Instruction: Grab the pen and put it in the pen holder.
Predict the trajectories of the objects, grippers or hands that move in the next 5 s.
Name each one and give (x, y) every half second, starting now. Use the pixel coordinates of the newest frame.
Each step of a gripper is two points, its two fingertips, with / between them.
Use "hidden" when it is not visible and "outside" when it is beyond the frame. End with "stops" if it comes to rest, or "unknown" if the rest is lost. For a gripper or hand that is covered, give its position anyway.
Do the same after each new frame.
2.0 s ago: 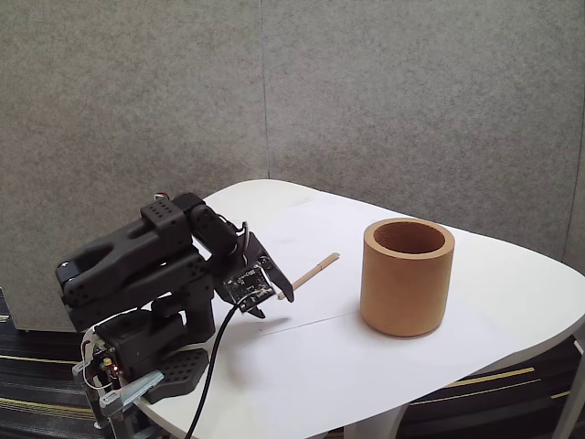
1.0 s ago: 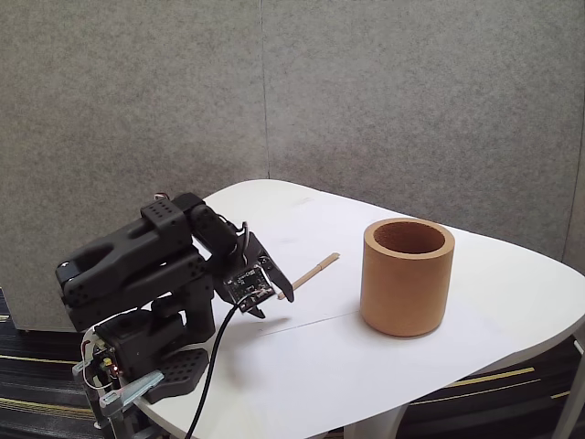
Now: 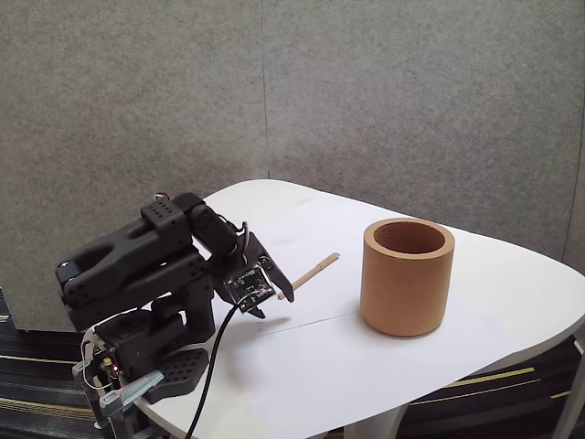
gripper: (264, 322)/(275, 307) (264, 322)/(275, 307) (263, 322)/(275, 307) (270, 313)/(281, 297) (300, 257)/(311, 242) (301, 235)/(317, 225) (304, 270)/(321, 263) (313, 272)/(330, 266) (309, 280)/(325, 274) (304, 288)/(320, 283) (306, 287)/(306, 287)

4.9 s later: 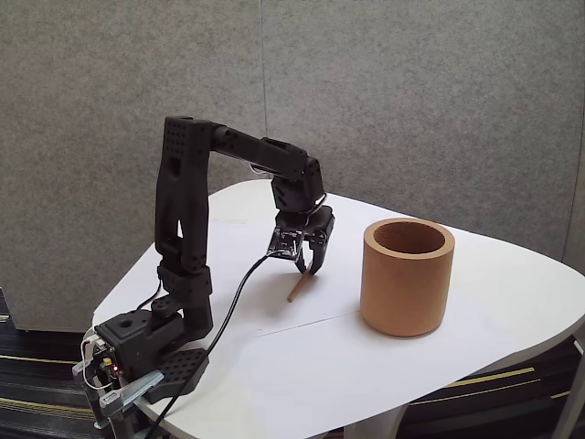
tan pen: (306, 273) (306, 273) (307, 241) (311, 181) (327, 120) (330, 102) (364, 89) (389, 105) (406, 153) (417, 215) (419, 230)
gripper: (306, 287)/(306, 287) (306, 287)/(306, 287) (313, 249)/(313, 249) (319, 181)/(319, 181) (329, 120)/(329, 120) (329, 107)/(329, 107) (365, 81)/(365, 81) (396, 120)/(396, 120) (411, 161)/(410, 161) (420, 223)/(420, 223) (424, 231)/(424, 231)

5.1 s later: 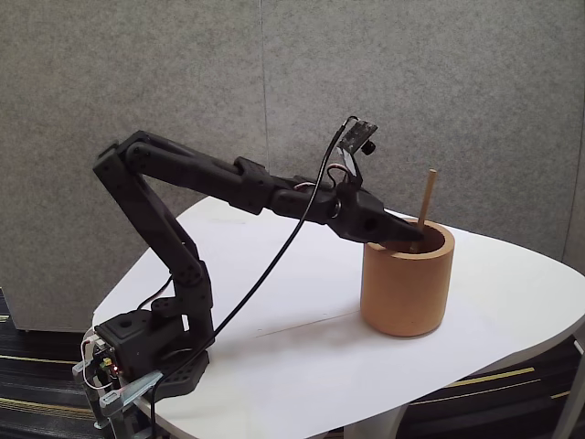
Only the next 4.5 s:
tan pen: (420, 230) (417, 245) (416, 252) stops
gripper: (424, 231)/(424, 231) (426, 231)/(412, 219) (447, 154)/(431, 145) (396, 67)/(376, 63) (321, 117)/(305, 100) (283, 234)/(292, 212) (262, 284)/(273, 261) (249, 311)/(261, 290) stops

